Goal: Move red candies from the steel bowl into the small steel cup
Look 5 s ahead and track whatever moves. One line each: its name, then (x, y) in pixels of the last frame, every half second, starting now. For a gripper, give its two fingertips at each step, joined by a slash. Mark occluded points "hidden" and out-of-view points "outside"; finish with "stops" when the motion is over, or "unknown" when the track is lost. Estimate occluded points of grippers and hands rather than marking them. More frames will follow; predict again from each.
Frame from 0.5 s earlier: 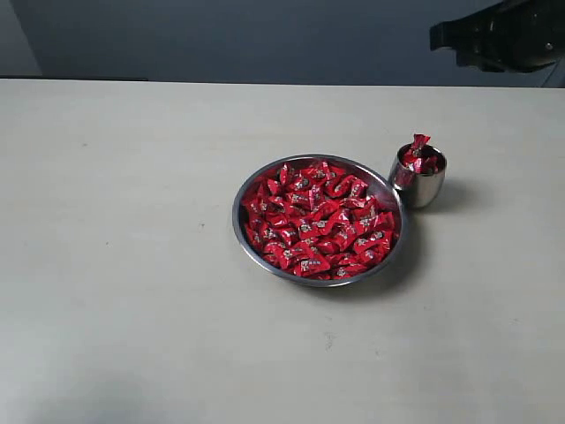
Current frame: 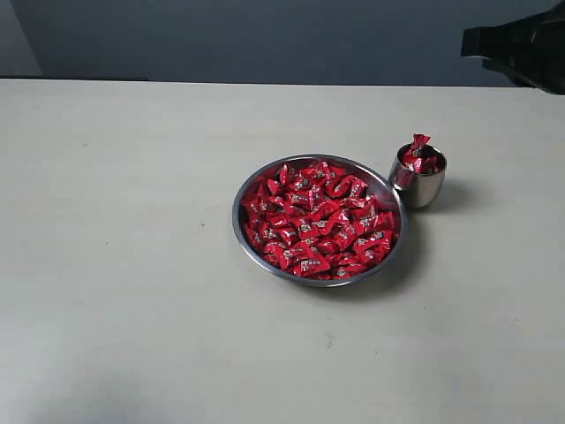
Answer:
robot's right gripper: (490, 55)/(490, 55) (499, 35)/(499, 35) (510, 19)/(510, 19) outside outside outside outside outside outside outside outside

